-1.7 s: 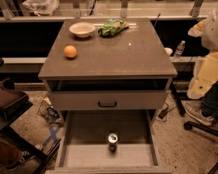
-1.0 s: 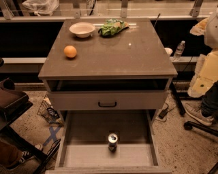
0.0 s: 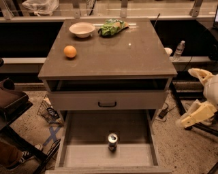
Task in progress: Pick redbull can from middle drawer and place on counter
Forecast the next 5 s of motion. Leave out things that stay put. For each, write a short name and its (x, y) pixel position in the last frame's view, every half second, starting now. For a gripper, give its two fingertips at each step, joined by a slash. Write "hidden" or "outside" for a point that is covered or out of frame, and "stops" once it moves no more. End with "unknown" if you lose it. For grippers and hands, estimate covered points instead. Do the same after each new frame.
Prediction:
robot gripper: (188, 71)/(177, 124) (183, 75)/(170, 127) (177, 79)/(163, 129) (169, 86)/(154, 133) (157, 95)/(142, 139) (150, 103)/(138, 144) (142, 107)/(134, 147) (133, 110)/(127, 149) (120, 115)/(116, 153) (114, 118)/(112, 156) (110, 124)/(110, 156)

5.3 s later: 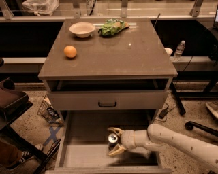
Red Bull can: (113, 142) (114, 139) (116, 136) (120, 130) (131, 118) (147, 102) (161, 89) (163, 84) (163, 80) (165, 55) (162, 40)
robot gripper: (108, 129)/(108, 155) (109, 128)/(109, 148) (111, 127)/(109, 141) (115, 122)/(112, 132) (125, 109)/(123, 117) (141, 93)/(138, 99) (155, 79)/(151, 84) (156, 73)/(152, 79) (156, 69)/(152, 74) (161, 43)/(156, 48) (158, 29)/(153, 32)

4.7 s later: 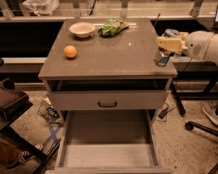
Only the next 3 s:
Red Bull can: (166, 48) (160, 36) (150, 33) (140, 36) (135, 38) stops
robot gripper: (162, 36)/(157, 40) (156, 25)/(151, 28) (146, 23)/(142, 27) (136, 26)/(132, 30) (130, 28)/(127, 33) stops

